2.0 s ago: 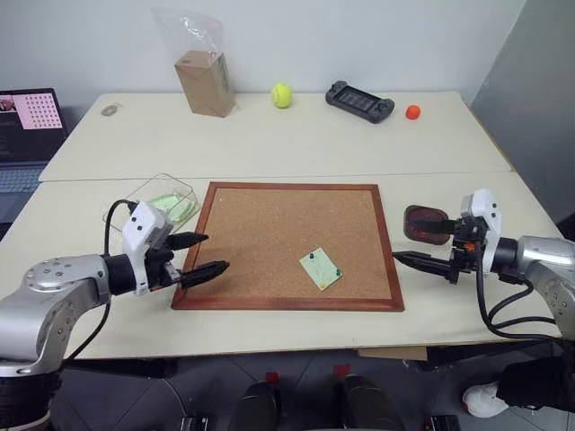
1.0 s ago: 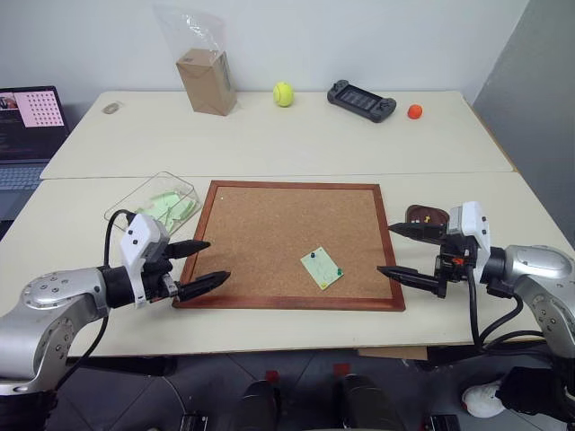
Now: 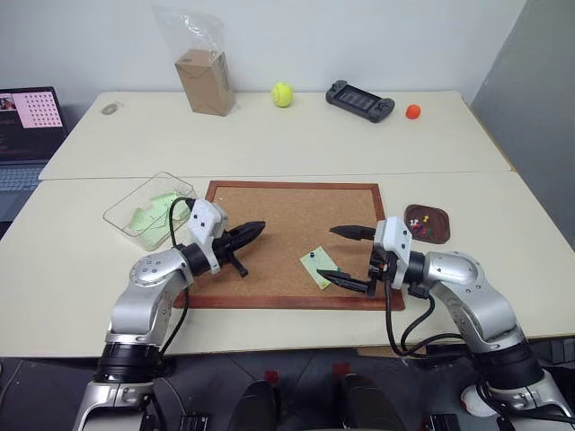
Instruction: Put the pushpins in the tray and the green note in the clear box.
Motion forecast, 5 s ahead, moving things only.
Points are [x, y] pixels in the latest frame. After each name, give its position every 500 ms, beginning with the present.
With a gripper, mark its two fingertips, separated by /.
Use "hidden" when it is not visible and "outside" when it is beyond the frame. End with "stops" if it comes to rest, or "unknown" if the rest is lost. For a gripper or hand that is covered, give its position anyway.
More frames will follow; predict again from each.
left gripper: [265, 222]/[266, 225] [270, 235]/[271, 239] [271, 240]/[272, 244] [270, 242]/[271, 245] [270, 242]/[271, 246] [270, 242]/[271, 246] [270, 242]/[271, 246] [270, 242]/[271, 246] [270, 242]/[271, 246] [272, 242]/[273, 245] [275, 240]/[276, 244]
right gripper: [329, 230]/[316, 270] [313, 237]/[301, 276] [306, 244]/[300, 261] [304, 243]/[302, 249] [303, 238]/[303, 241] [344, 194]/[343, 197] [437, 197]/[436, 199] [432, 214]/[431, 216] [434, 212]/[430, 216] [438, 208]/[425, 217] [408, 233]/[393, 252]

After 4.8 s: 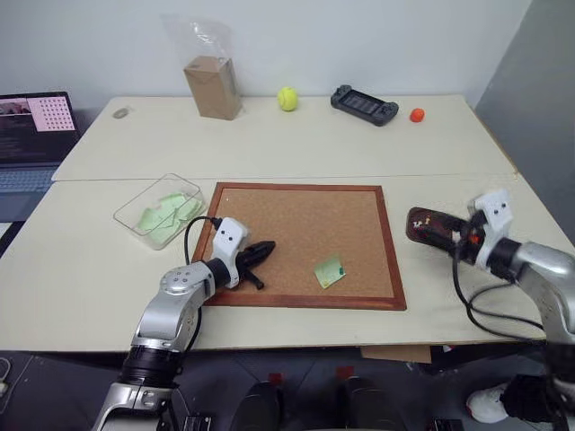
right gripper: [433, 216]/[414, 230] [369, 259]/[362, 286] [350, 258]/[343, 284] [331, 257]/[324, 280] [330, 261]/[328, 272] [330, 256]/[330, 260] [363, 222]/[363, 225] [426, 187]/[424, 190] [432, 204]/[426, 208] [440, 212]/[428, 220] [428, 224]/[413, 238]

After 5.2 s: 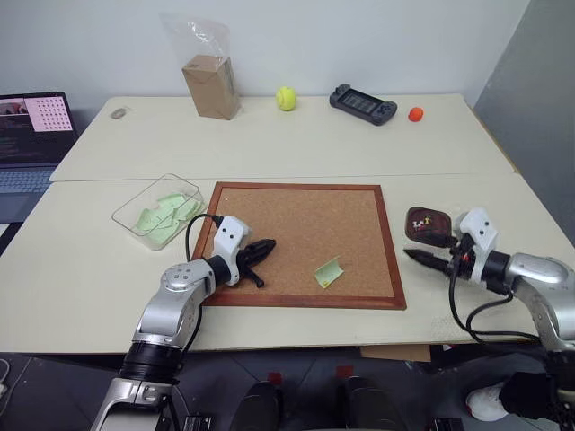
green paper note: [327, 272] [327, 272] [327, 272] [328, 272] [328, 272] [319, 268] [314, 266] stops
right gripper: [417, 233]/[403, 250] [343, 275]/[340, 299] [333, 276]/[330, 293] [322, 278]/[320, 287] [314, 279]/[313, 283] [325, 255]/[325, 258] [378, 221]/[378, 224] [432, 204]/[431, 207] [433, 212]/[430, 215] [434, 211]/[426, 216] [438, 211]/[426, 216]

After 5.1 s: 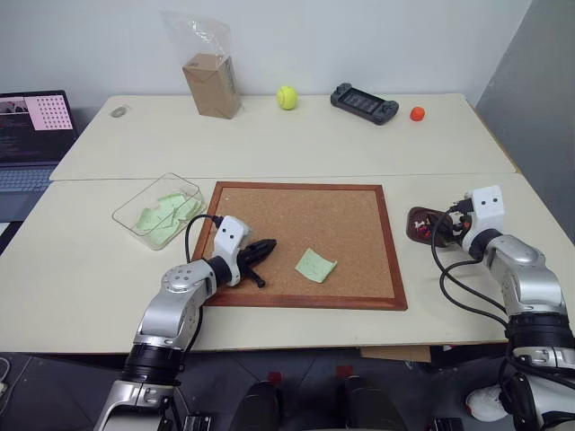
green paper note: [314, 266] [314, 266] [314, 266] [314, 266] [315, 266] [315, 265] [311, 259] [288, 231] [198, 211] [101, 208] [141, 204]
left gripper: [276, 239]/[277, 242] [276, 239]/[277, 242] [284, 240]/[285, 244] [295, 242]/[296, 246] [298, 248]/[302, 255] [300, 254]/[309, 263] [297, 254]/[307, 262] [276, 231]/[281, 234] [190, 217]/[193, 217] [94, 217]/[98, 218] [132, 201]/[127, 205]
right gripper: [439, 211]/[426, 216] [446, 209]/[428, 213] [425, 219]/[406, 237] [389, 233]/[374, 272] [382, 236]/[367, 278] [381, 235]/[366, 278] [378, 232]/[362, 275] [364, 219]/[347, 265] [323, 204]/[312, 254] [290, 204]/[284, 256] [297, 205]/[289, 256]

